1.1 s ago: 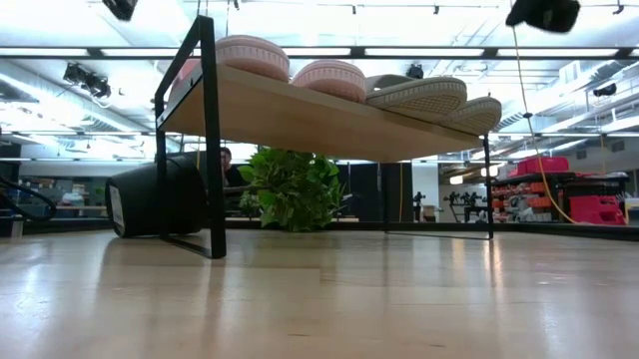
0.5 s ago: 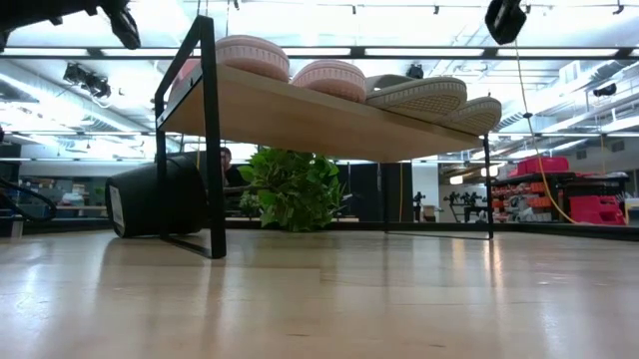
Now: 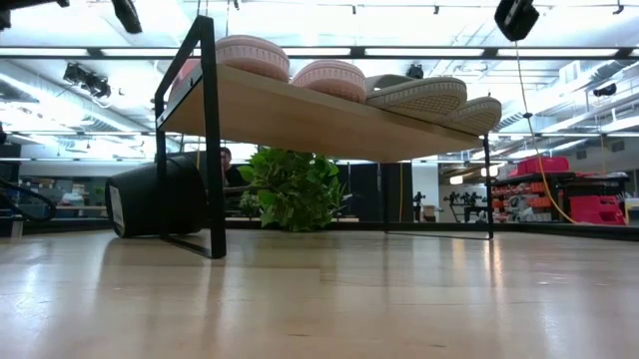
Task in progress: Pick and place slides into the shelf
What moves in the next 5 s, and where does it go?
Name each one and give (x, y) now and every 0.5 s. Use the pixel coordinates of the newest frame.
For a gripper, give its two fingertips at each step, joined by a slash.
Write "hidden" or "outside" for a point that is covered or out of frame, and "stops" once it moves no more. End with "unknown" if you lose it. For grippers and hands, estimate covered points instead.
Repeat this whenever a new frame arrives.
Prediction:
robot's left gripper: outside outside (158, 3)/(158, 3) (155, 15)/(154, 15) (154, 51)/(154, 51) (148, 73)/(147, 72) stops
robot's right gripper: outside outside outside outside (477, 1)/(477, 2) (488, 2)/(488, 3) outside (510, 6)/(510, 6) (520, 11)/(520, 11) (522, 20)/(522, 20) (506, 64)/(506, 64)

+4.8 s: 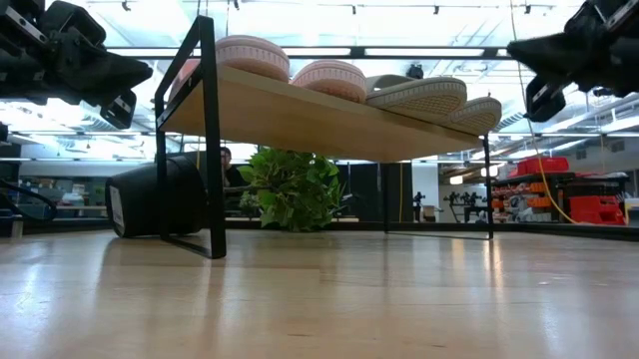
robot's right gripper: (511, 47)/(511, 47) (507, 87)/(507, 87) (507, 87)/(507, 88) (508, 84)/(507, 85) (506, 81)/(505, 82) (492, 93)/(492, 95) stops

